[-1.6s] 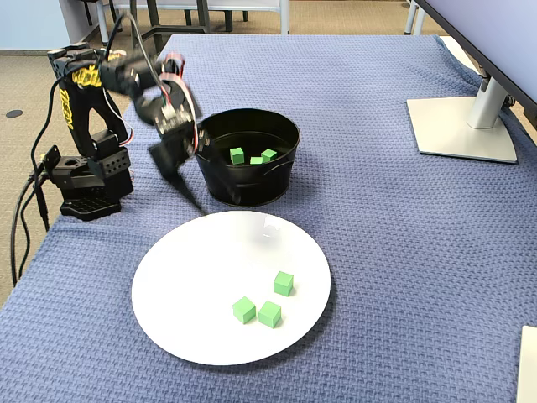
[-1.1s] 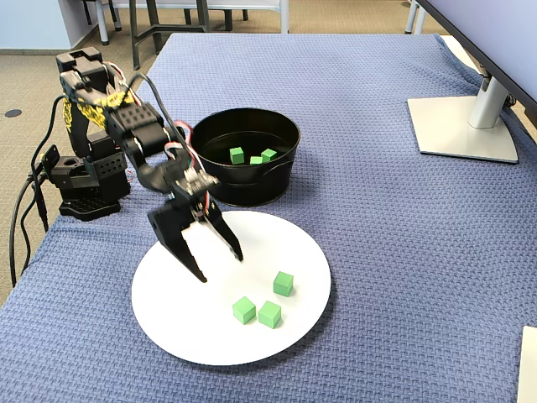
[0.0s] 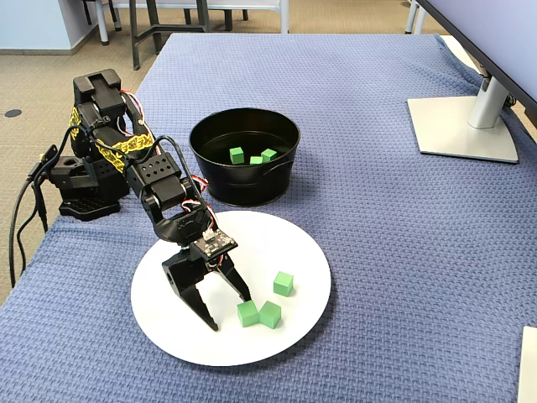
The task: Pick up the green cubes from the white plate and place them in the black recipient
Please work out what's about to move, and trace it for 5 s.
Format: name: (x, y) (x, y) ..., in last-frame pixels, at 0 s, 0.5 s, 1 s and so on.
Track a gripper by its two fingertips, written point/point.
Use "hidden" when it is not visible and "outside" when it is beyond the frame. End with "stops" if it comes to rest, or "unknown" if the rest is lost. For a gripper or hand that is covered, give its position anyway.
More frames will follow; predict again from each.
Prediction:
green cube: (248, 313) (246, 321) (244, 328) (228, 307) (209, 278) (210, 208) (229, 155) (244, 164) stops
gripper: (221, 334)/(242, 320) (230, 340)/(251, 326) (228, 347)/(249, 334) (226, 348)/(230, 346) (212, 324)/(216, 322) (208, 205)/(211, 203) (224, 133)/(228, 129) (241, 163)/(254, 149) (236, 269)/(254, 257) (237, 287)/(256, 278) (241, 309)/(264, 295)

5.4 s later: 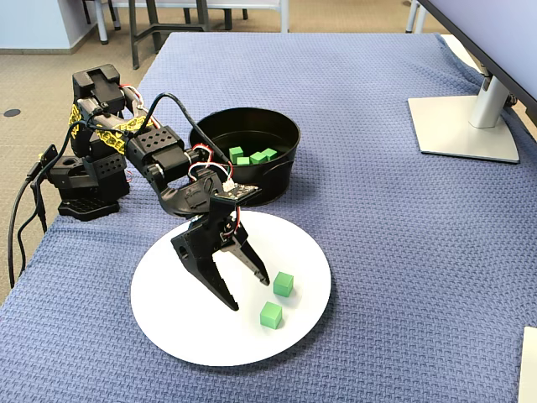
green cube: (271, 315) (271, 315) (271, 315) (271, 315) (271, 315) (271, 315) (272, 315) (272, 315) (267, 247) (262, 180) hidden
gripper: (242, 311)/(262, 296) (264, 305)/(281, 291) (273, 312)/(286, 298) (276, 313)/(290, 298) (273, 314)/(288, 300) (269, 324)/(285, 310) (271, 330)/(286, 316) (273, 332)/(282, 323) (278, 315)/(280, 312) (262, 184)/(265, 182) (248, 130)/(251, 126)

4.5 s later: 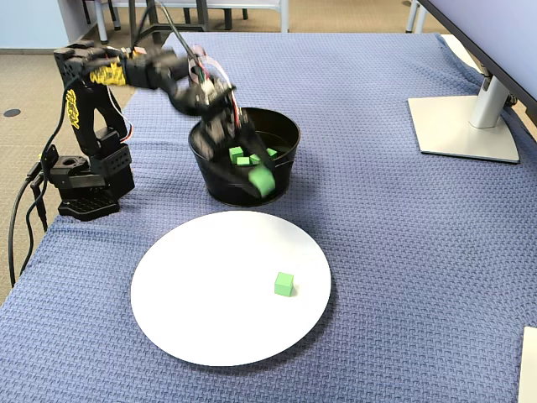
green cube: (262, 180) hidden hidden hidden (253, 153) stops
green cube: (284, 284) (284, 284) (284, 284) (284, 284) (284, 284) (284, 284) (284, 284) (284, 284) (282, 276) (267, 206) (243, 142)
gripper: (262, 184)/(265, 182) (248, 130)/(251, 126) (286, 157)/(302, 132) (308, 240)/(323, 218) (305, 254)/(319, 234) (288, 279)/(305, 258) (281, 294)/(298, 274) (286, 300)/(302, 280) (287, 300)/(288, 298) (267, 215)/(270, 213) (244, 124)/(246, 122)

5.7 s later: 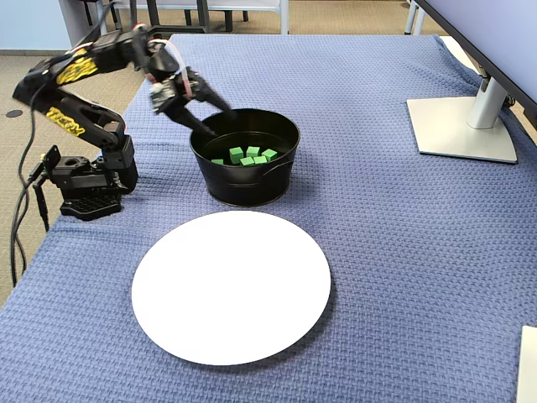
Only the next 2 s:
gripper: (220, 136)/(230, 128) (192, 173)/(192, 173) (182, 169)/(182, 169) (179, 151)/(179, 151) (169, 150)/(169, 150)

